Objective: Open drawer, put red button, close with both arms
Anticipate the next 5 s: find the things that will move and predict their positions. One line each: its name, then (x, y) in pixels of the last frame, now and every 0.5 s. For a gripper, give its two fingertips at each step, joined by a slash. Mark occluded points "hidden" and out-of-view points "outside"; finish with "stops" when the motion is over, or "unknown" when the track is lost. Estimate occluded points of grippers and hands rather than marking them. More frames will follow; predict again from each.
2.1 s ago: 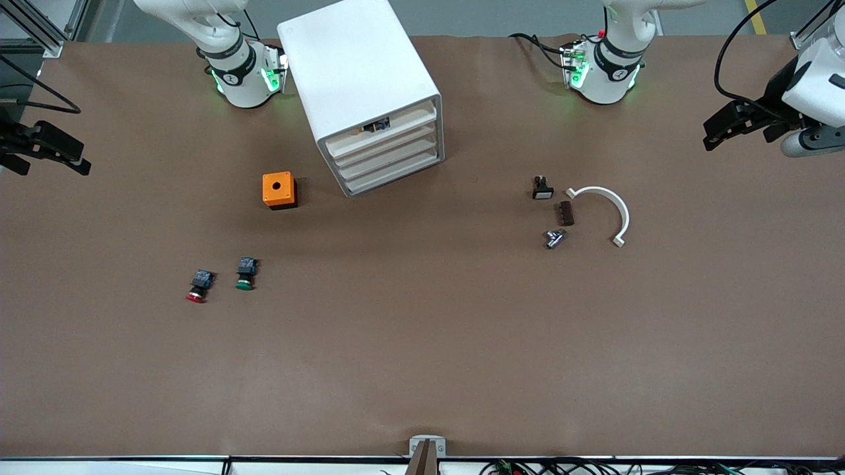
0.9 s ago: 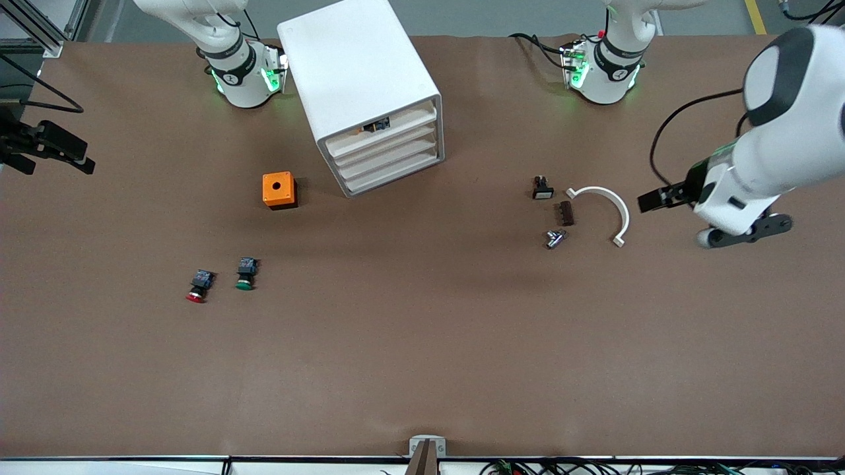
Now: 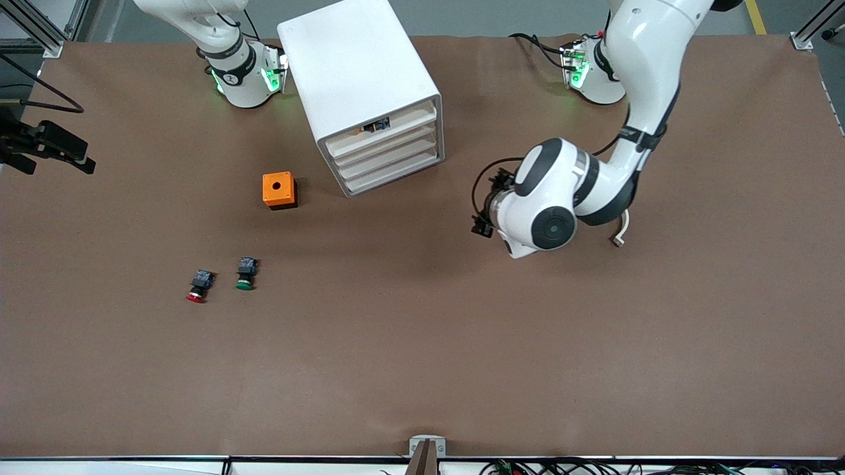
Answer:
red push button: (199, 286) (199, 286) (199, 286) (199, 286) (199, 286) (199, 286) (199, 286) (200, 278) (255, 241) (320, 219) (374, 210)
white drawer: (367, 100) (367, 100) (367, 100) (367, 101) (374, 116) (395, 164) (398, 171) stops
robot's left gripper: (476, 217)/(491, 183) (430, 185)/(433, 151) (408, 161)/(404, 140) (399, 146)/(398, 137) (408, 166)/(407, 162) (429, 205)/(428, 200) (434, 220)/(433, 206) (467, 254)/(463, 219) (529, 289)/(527, 249) (565, 287)/(572, 243) (569, 279)/(594, 243)
robot's right gripper: (36, 169)/(92, 169) (28, 169)/(84, 169) (66, 211)/(115, 212) (107, 258)/(145, 267) (163, 271)/(194, 283) (183, 279)/(212, 291) (189, 278)/(213, 288) (198, 273)/(211, 279) (242, 233)/(254, 244) (355, 188)/(365, 201) (407, 185)/(415, 199)

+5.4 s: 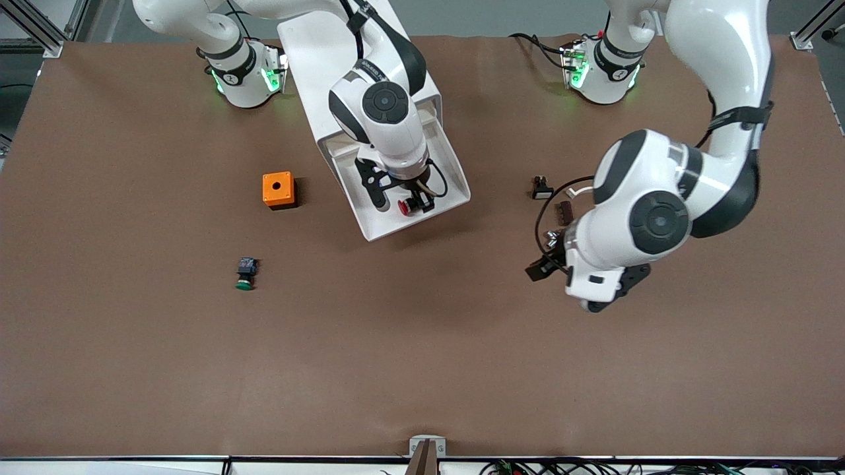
red push button: (415, 203) (413, 202) (413, 201) (395, 163) hidden hidden hidden hidden hidden hidden hidden
white drawer: (399, 174) (399, 174) (398, 173) (382, 134) (369, 106) stops
robot's left gripper: (533, 268)/(568, 243) (470, 256)/(505, 240) (421, 229)/(454, 215) (395, 191)/(427, 176) (380, 162)/(410, 147) (379, 160)/(409, 146) (419, 211)/(451, 192) (523, 253)/(557, 229) (641, 248)/(683, 224) (707, 201)/(761, 187) (721, 152)/(777, 143)
robot's right gripper: (417, 189)/(426, 206) (375, 180)/(403, 207) (243, 193)/(287, 210) (116, 200)/(164, 204) (80, 197)/(131, 197) (63, 198)/(114, 199) (55, 199)/(108, 199) (49, 182)/(104, 181) (45, 171)/(101, 170) (41, 172)/(96, 171) (34, 173)/(89, 171)

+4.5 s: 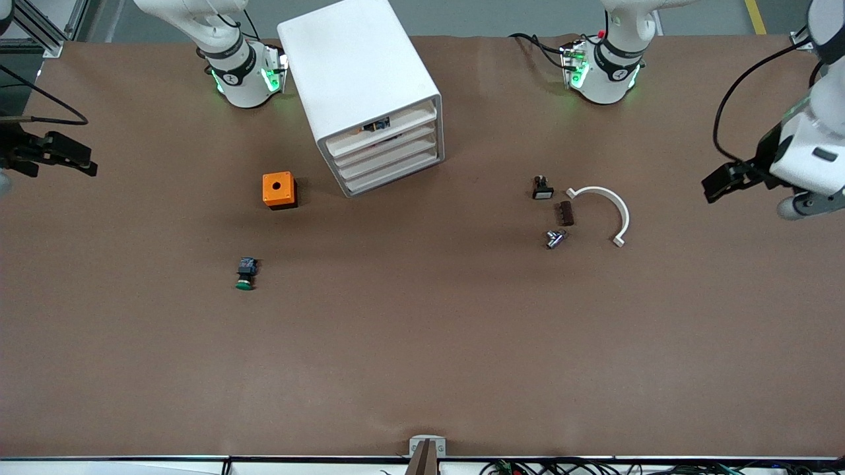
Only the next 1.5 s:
robot's left gripper: (709, 198)/(763, 185) (720, 150)/(776, 142) (709, 141)/(764, 135) (709, 141)/(765, 136)

